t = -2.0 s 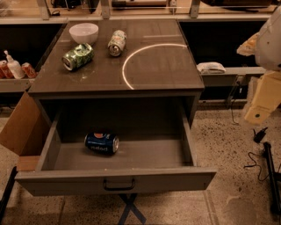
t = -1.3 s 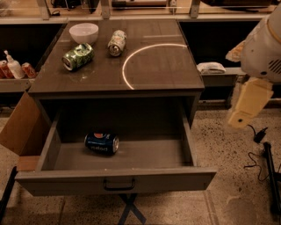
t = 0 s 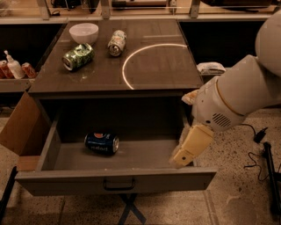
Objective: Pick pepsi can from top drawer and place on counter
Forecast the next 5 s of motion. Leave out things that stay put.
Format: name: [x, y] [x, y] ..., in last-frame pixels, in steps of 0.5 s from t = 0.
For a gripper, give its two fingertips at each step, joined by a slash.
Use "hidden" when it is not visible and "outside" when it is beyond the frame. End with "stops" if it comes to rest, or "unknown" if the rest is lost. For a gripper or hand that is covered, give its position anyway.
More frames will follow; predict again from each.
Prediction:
robot gripper: [173, 165]/[183, 99] [154, 165]/[169, 105] [131, 159]/[151, 106] [111, 153]/[135, 106] [97, 150]/[122, 105] [104, 164]/[127, 119] [112, 177]/[132, 132] [111, 177]/[131, 131] [111, 175]/[130, 126] [109, 171]/[128, 121] [105, 165]/[126, 116]

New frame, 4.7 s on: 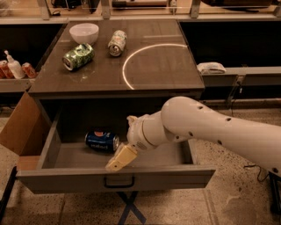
blue pepsi can: [102, 141] [102, 141] [102, 141] [102, 141] [102, 141] [101, 137] [100, 133] [101, 128] [107, 121] [111, 110] [112, 89]
robot gripper: [108, 169]/[128, 119] [104, 162]/[125, 115] [99, 156]/[122, 112] [95, 155]/[117, 115] [94, 157]/[114, 119] [96, 152]/[112, 120] [98, 146]/[111, 121] [102, 140]/[112, 119] [108, 135]/[117, 113] [113, 124]/[121, 101] [114, 103]/[123, 79]

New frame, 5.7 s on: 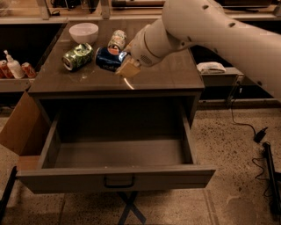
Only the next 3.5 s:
blue pepsi can: [113, 60] [120, 56] [124, 56] [126, 58] [127, 58] [128, 60] stops
robot gripper: [117, 74]/[126, 50] [121, 67]/[130, 46] [124, 67]/[132, 47] [125, 69]/[133, 50] [125, 69]/[133, 50] [122, 75]/[135, 48] [124, 77]/[136, 49] [126, 77]/[137, 50]

